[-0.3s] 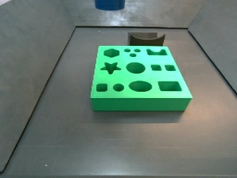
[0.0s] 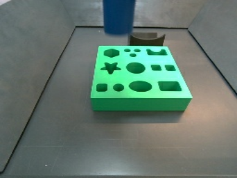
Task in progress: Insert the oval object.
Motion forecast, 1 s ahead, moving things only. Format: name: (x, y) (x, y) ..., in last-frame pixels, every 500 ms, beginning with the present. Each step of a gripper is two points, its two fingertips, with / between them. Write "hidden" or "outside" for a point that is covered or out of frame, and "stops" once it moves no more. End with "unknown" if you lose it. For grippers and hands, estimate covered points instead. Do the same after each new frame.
blue oval peg: (119, 10) (131, 39) (141, 64)
robot gripper: outside (114, 38)/(149, 41) (125, 63)/(155, 65)

